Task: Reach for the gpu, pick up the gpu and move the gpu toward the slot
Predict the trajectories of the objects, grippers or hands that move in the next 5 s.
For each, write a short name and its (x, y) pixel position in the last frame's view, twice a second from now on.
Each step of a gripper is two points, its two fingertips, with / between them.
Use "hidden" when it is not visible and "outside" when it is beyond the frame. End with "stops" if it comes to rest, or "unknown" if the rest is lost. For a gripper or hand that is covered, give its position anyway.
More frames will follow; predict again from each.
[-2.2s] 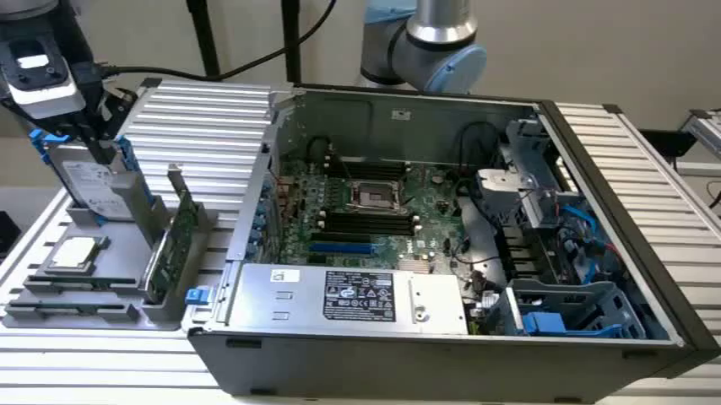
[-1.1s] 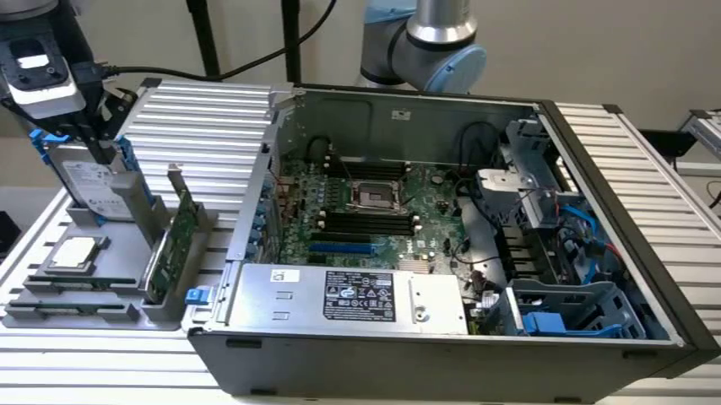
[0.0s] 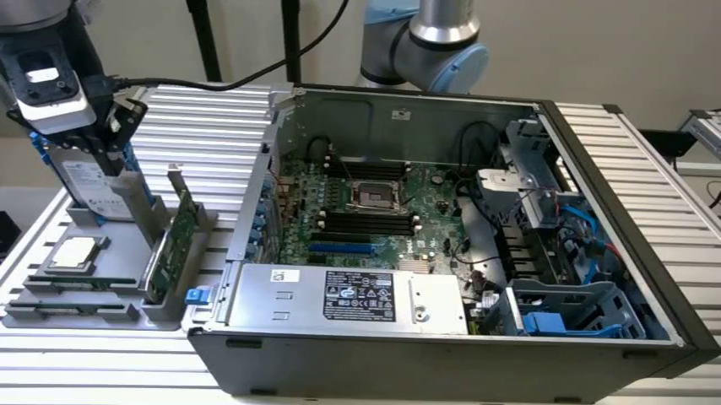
black two-finger gripper: (109, 173)/(117, 172) (119, 183)/(127, 181) (126, 190)/(136, 189) (129, 196)/(143, 195) (130, 198)/(147, 197) (128, 199)/(149, 198) (126, 199)/(151, 199) (125, 201)/(153, 201) (124, 203)/(155, 202) stops

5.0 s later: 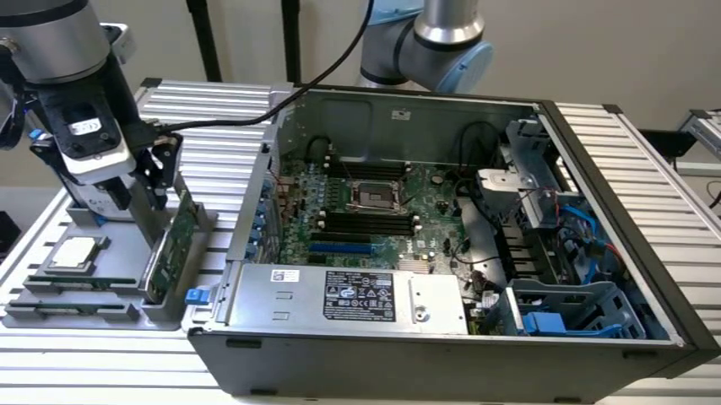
black two-finger gripper: (123, 207)/(160, 206) (125, 213)/(162, 212) (128, 219)/(165, 218) (131, 225)/(168, 224) (133, 230)/(170, 228) (136, 234)/(172, 233) (139, 239)/(174, 238) (142, 243)/(176, 241) (144, 245)/(178, 244) stops

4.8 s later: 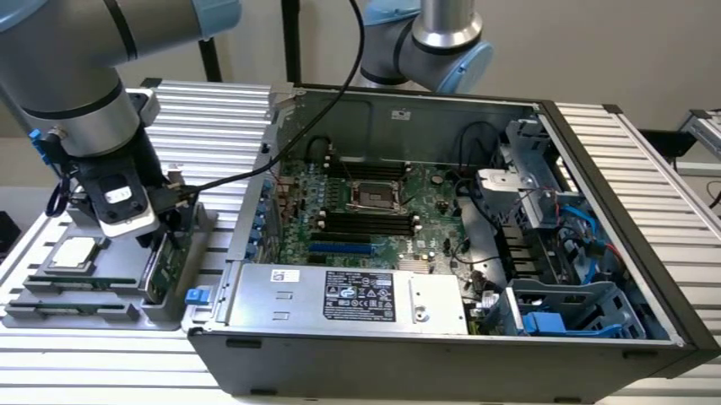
green graphics card: (171, 246) (171, 246) (171, 246) (171, 246) (171, 246) (170, 246) (169, 245) (166, 243) (162, 237) (158, 230) (154, 224)
black two-finger gripper: (145, 246)/(177, 245) (153, 248)/(171, 247) (157, 250)/(169, 249) (157, 250)/(169, 249) (156, 249)/(169, 248) (155, 248)/(167, 247) (154, 247)/(166, 246) (152, 243)/(164, 242) (148, 235)/(161, 233) (144, 226)/(157, 225) (141, 218)/(154, 217)

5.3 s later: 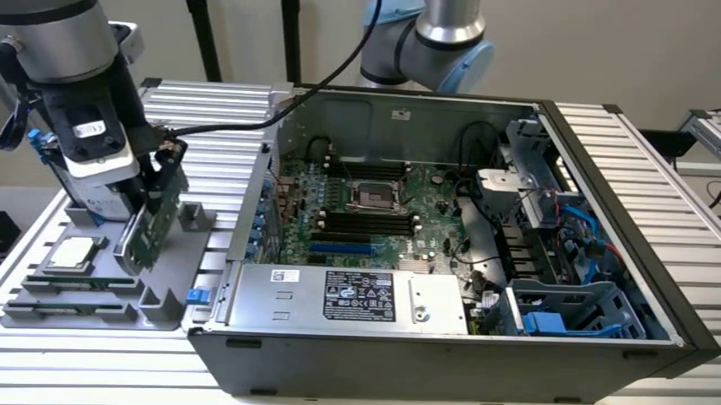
green graphics card: (152, 220) (151, 209) (157, 198) (167, 186) (181, 173) (201, 167) (222, 163) (245, 162) (268, 161) (290, 161) (313, 160)
black two-finger gripper: (139, 213)/(152, 211) (138, 200)/(153, 199) (143, 186)/(159, 185) (154, 170)/(171, 170) (168, 154)/(186, 154) (189, 144)/(208, 144) (211, 138)/(230, 139) (235, 139)/(255, 139) (259, 139)/(279, 140) (283, 139)/(303, 140) (306, 139)/(327, 141)

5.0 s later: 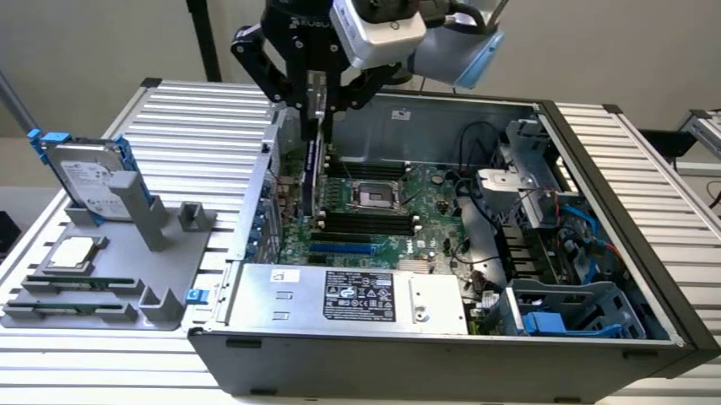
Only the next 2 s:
green graphics card: (313, 160) (334, 161) (355, 162) (375, 163) (388, 163)
black two-finger gripper: (306, 139)/(327, 141) (327, 141)/(346, 142) (347, 143)/(366, 144) (367, 145)/(386, 146) (380, 146)/(398, 147)

